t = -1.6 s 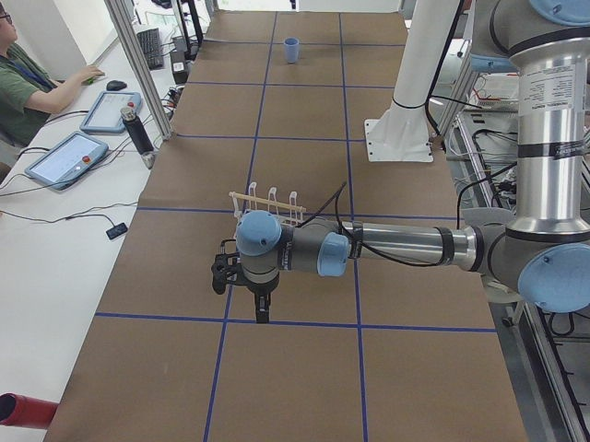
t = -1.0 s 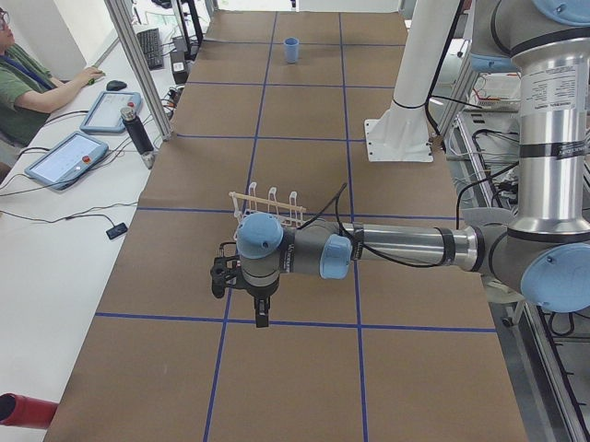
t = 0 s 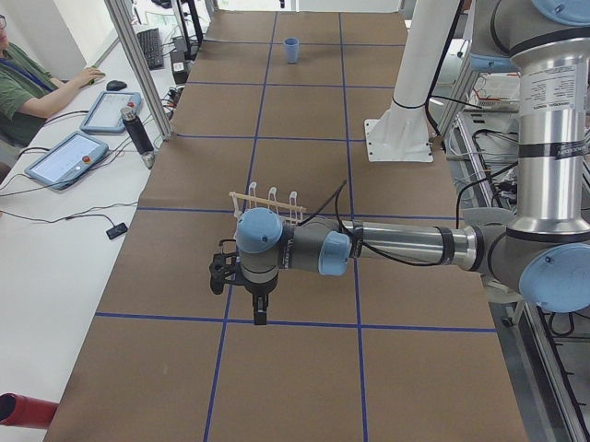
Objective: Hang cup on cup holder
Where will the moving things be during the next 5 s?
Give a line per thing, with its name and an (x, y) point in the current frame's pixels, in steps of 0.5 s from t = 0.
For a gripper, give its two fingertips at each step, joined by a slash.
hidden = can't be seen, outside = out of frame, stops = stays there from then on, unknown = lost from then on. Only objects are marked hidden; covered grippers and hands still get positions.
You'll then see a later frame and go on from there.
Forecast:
light blue cup: (291, 51) (291, 51) (291, 51) (291, 51) (291, 51) (291, 51) (291, 51) (287, 48) (282, 48) (278, 50) (287, 46)
robot's left gripper: (261, 319)/(262, 286) (258, 313)/(260, 281) (256, 311)/(259, 279) (256, 311)/(259, 278) (256, 311)/(259, 278) (257, 312)/(260, 279) (258, 313)/(260, 280) (258, 312)/(260, 279) (245, 288)/(250, 256) (237, 238)/(239, 207) (253, 172)/(251, 143)
robot's right gripper: (283, 8)/outside (278, 21)/(279, 13) (276, 33)/(275, 24) (281, 37)/(280, 29) (289, 40)/(287, 32) (294, 44)/(291, 36) (293, 45)/(292, 42) (289, 43)/(288, 43) (273, 40)/(273, 40) (274, 46)/(274, 46) (287, 47)/(287, 48)

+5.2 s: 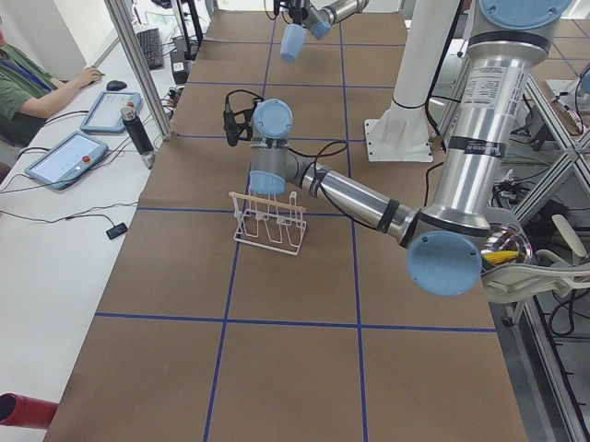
light blue cup: (293, 42) (305, 35) (313, 29) (315, 28) (317, 26) (319, 26) (320, 26) (321, 26) (322, 26) hidden hidden
robot's left gripper: (261, 144)/(257, 115) (284, 89)/(279, 60) (301, 59)/(293, 32) (307, 54)/(299, 28) (314, 51)/(306, 25) (318, 50)/(310, 24) (318, 46)/(311, 26) (318, 45)/(312, 27) (320, 45)/(314, 26) (307, 53)/(302, 33) (284, 79)/(281, 58)
robot's right gripper: (293, 45)/(293, 46) (306, 41)/(306, 43) (312, 37)/(312, 38) (314, 34)/(314, 35) (316, 35)/(315, 36) (317, 36)/(316, 38) (318, 36)/(317, 37) (316, 27)/(314, 41) (314, 22)/(311, 46) (295, 22)/(291, 42) (261, 30)/(257, 37)

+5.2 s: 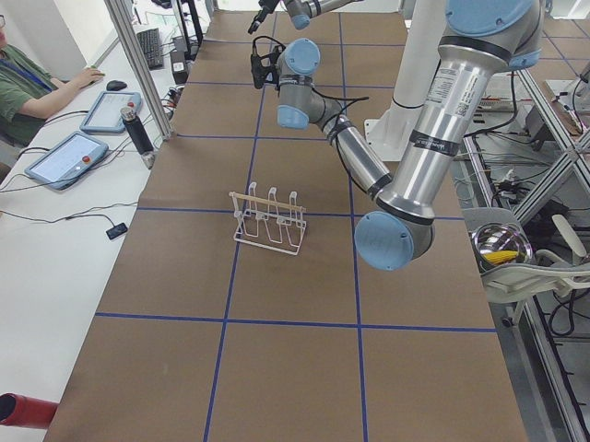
light blue cup: hidden hidden hidden (256, 147) (252, 158) (248, 168) (250, 176) (254, 189) (256, 196) stops
robot's left gripper: (276, 91)/(274, 70) (260, 111)/(261, 91) (251, 132)/(254, 114) (249, 145)/(253, 131) (242, 156)/(247, 142) (240, 167)/(244, 154) (242, 174)/(246, 161) (249, 183)/(253, 170) (250, 183)/(256, 166) (234, 200)/(244, 182) (233, 273)/(246, 246)
robot's right gripper: (251, 31)/(247, 33) (246, 26)/(242, 18) (258, 22)/(253, 12) (270, 18)/(267, 8) (273, 17)/(270, 9) (273, 18)/(271, 10) (273, 18)/(270, 10) (273, 18)/(270, 10) (273, 17)/(270, 9) (274, 17)/(271, 9) (277, 14)/(274, 5)

